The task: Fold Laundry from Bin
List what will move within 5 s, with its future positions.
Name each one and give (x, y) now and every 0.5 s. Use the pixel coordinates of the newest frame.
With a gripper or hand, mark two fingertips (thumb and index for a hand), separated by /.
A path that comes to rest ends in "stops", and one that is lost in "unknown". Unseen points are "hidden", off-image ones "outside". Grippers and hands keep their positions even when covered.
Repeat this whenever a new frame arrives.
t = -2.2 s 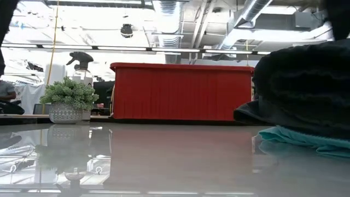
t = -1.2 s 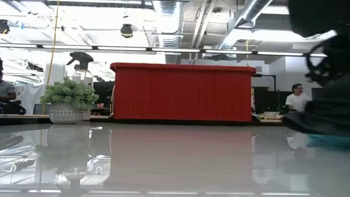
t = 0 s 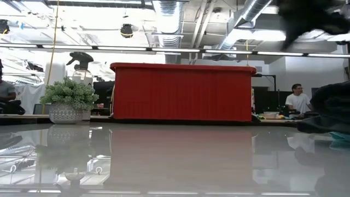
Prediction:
white lace-trimmed blouse: hidden hidden hidden hidden hidden hidden hidden (190, 49) (209, 66) (233, 88) (251, 106)
human hand: outside outside outside outside (174, 50)/(214, 70) (227, 83)/(259, 91) outside outside outside outside outside
robot's left gripper: outside (155, 11)/outside (157, 48)/(162, 39) (161, 53)/(165, 44) (161, 55)/(166, 45) (161, 56)/(166, 47) (159, 57)/(165, 49) (161, 55)/(166, 46) (161, 35)/(161, 22) outside outside
robot's right gripper: (280, 55)/(284, 58) (222, 13)/(224, 14) (201, 33)/(204, 35) (182, 77)/(191, 79) (170, 103)/(179, 105) (173, 116)/(181, 115) (183, 109)/(184, 109) (190, 26)/(190, 26) outside outside outside/(175, 10)

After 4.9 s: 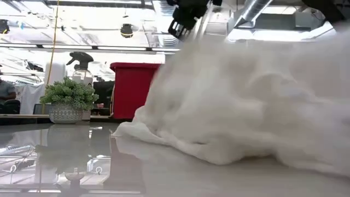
white lace-trimmed blouse: (252, 105) (249, 112) (249, 112) (249, 113) (249, 114) (232, 90) (211, 83) (190, 87) (184, 87) (182, 85) (176, 83)
robot's left gripper: outside outside (140, 4)/outside (142, 2)/outside (142, 3)/outside (143, 0)/outside outside outside outside outside outside
robot's right gripper: (182, 5)/(176, 18) outside outside outside/(334, 58) (316, 78)/(315, 78) outside outside outside outside outside outside

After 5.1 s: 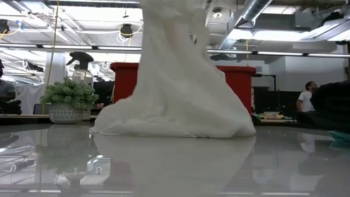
white lace-trimmed blouse: (175, 82) (113, 71) (107, 66) (95, 67) (96, 64) (100, 60) (114, 60) (163, 71) (212, 83) (224, 83) (226, 80)
robot's left gripper: outside outside outside outside outside outside outside outside outside (158, 2)/outside outside
robot's right gripper: outside (228, 1)/(228, 8) (191, 48)/(192, 53) (170, 22)/(171, 30) (152, 21)/(155, 27) (147, 30)/(147, 30) outside outside outside (231, 16)/(232, 16) outside

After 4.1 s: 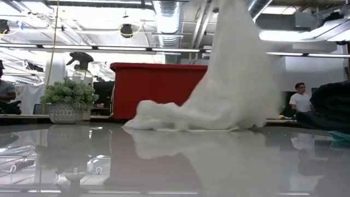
white lace-trimmed blouse: (221, 85) (224, 82) (227, 79) (230, 77) (172, 108) (173, 107) (173, 108) (164, 104) (154, 100) (152, 101) (156, 105)
robot's left gripper: outside outside outside outside (117, 10)/(116, 2) (150, 38)/(151, 36) (152, 89)/(154, 90) (147, 97)/(147, 97) (115, 46)/(115, 46) (107, 69)/(107, 69) (142, 69)/(143, 70)
robot's right gripper: outside (236, 21)/(237, 21) outside outside (191, 62)/(192, 62) (192, 57)/(192, 58) (193, 57)/(193, 58) (196, 58)/(197, 58) (199, 61)/(200, 61) stops

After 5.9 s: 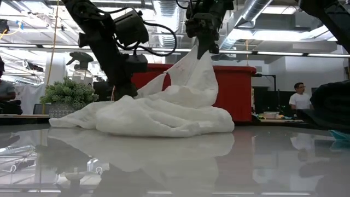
white lace-trimmed blouse: (161, 108) (161, 108) (150, 96) (158, 78) (165, 61) (200, 63) (241, 70) (282, 77) (271, 94) (260, 112) (233, 125)
robot's left gripper: (132, 97)/(134, 101) (133, 92)/(133, 92) (124, 48)/(124, 48) outside outside outside outside outside outside (136, 9)/(131, 10) (165, 23)/(162, 25)
robot's right gripper: (199, 61)/(199, 62) (200, 61)/(200, 62) (204, 59)/(204, 59) (209, 12)/(209, 13) outside outside outside outside (154, 33)/(155, 38) (179, 19)/(180, 29) (208, 32)/(207, 38)

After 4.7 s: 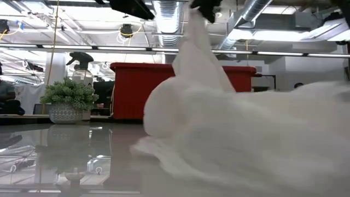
white lace-trimmed blouse: (246, 129) (224, 123) (224, 123) (224, 123) (224, 124) (224, 124) (224, 122) (213, 114) (179, 110) (170, 109) (170, 109)
robot's left gripper: (154, 17)/(150, 18) (167, 21)/(164, 21) (205, 52)/(198, 56) (223, 89)/(215, 93) (226, 102)/(218, 106) (220, 116)/(212, 119) (213, 99)/(213, 99) (170, 17)/(170, 17) (149, 18)/(149, 18) stops
robot's right gripper: (189, 13)/(190, 22) (218, 44)/(217, 49) (233, 14)/(232, 22) outside outside outside outside outside (203, 4)/(209, 16) (143, 67)/(155, 77) (127, 72)/(148, 87)

